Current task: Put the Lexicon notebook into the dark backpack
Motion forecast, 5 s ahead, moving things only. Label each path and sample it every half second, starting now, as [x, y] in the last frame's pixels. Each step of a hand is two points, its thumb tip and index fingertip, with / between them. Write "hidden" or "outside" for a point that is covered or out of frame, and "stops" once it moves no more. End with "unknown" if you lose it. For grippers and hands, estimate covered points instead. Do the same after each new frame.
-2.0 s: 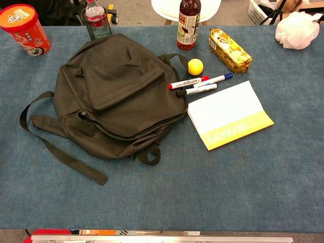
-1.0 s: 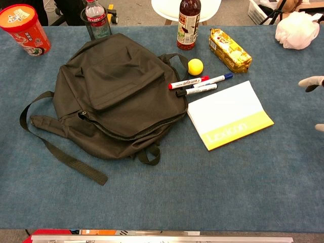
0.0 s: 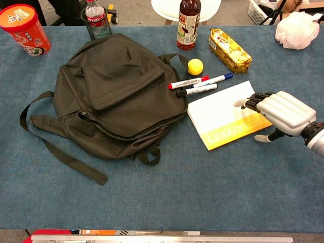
white and yellow Lexicon notebook: [229, 115] [228, 114] [219, 109] [211, 103] [207, 98] [206, 95] [223, 90] [257, 73] [280, 56] [282, 57] [285, 56]
blue marker: [212, 81] [212, 81] [212, 80] [206, 75] [201, 71] [202, 71] [203, 72] [206, 74] [213, 78] stops
black marker: [196, 90] [196, 90] [196, 89] [193, 85] [192, 84] [193, 84] [195, 85] [200, 91] [209, 97] stops
yellow ball: [195, 67] [195, 67] [195, 67] [193, 65] [188, 61] [187, 62] [188, 62] [188, 62] [189, 63] stops
left robot hand: outside outside outside outside outside outside outside [27, 110]/[51, 72] [71, 125]/[103, 94] [99, 137]/[130, 107] [112, 140]/[140, 110]
right robot hand: [256, 137]/[234, 105] [251, 132]/[231, 102] [243, 121]/[227, 100] [229, 111]/[219, 98] [225, 104]/[222, 97] [223, 95]/[219, 90] [241, 88]/[237, 81] [278, 63]/[274, 56] [308, 45]/[304, 36] [313, 45]/[308, 36] [317, 44]/[313, 35]

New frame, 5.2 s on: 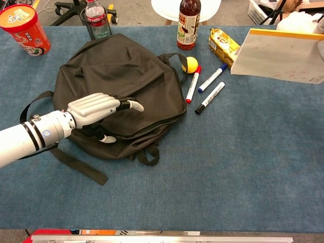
white and yellow Lexicon notebook: [286, 55] [285, 57] [275, 70] [250, 91] [216, 111] [197, 124] [179, 116] [171, 102] [148, 109] [142, 98] [139, 91]
left robot hand: [115, 140]/[142, 110] [130, 125]/[141, 104] [133, 90]/[129, 68] [125, 63]/[116, 37] [123, 56]/[113, 31] [124, 57]/[114, 32] [126, 63]/[117, 41] [129, 73]/[121, 52] [131, 72]/[123, 53] [132, 76]/[124, 57] [133, 76]/[125, 58]
right robot hand: [319, 44]/[315, 35] [321, 45]/[316, 37] [308, 55]/[302, 47] [276, 73]/[271, 65] [241, 92]/[237, 83] [222, 103]/[219, 98] [204, 98]/[204, 96] [196, 92]/[197, 92] [172, 102]/[172, 101] [163, 90]/[163, 91] [159, 85]/[159, 87]

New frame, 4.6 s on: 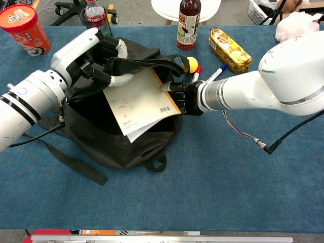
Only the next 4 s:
white and yellow Lexicon notebook: [140, 96] [139, 90] [135, 89] [130, 93] [131, 97] [134, 99] hidden hidden hidden
left robot hand: [132, 76]/[125, 58] [133, 77]/[125, 58] [132, 78]/[124, 60] [129, 80]/[123, 62] [130, 82]/[125, 64] [131, 92]/[136, 75] [125, 103]/[138, 68] [100, 93]/[112, 45] [77, 79]/[86, 28]
right robot hand: [161, 88]/[161, 90] [159, 84]/[158, 86] [155, 83]/[151, 86] [151, 87]/[144, 89] [160, 94]/[154, 92] [187, 99]/[179, 90] [230, 93]/[219, 75] [266, 85]/[253, 58] [282, 79]/[270, 47]

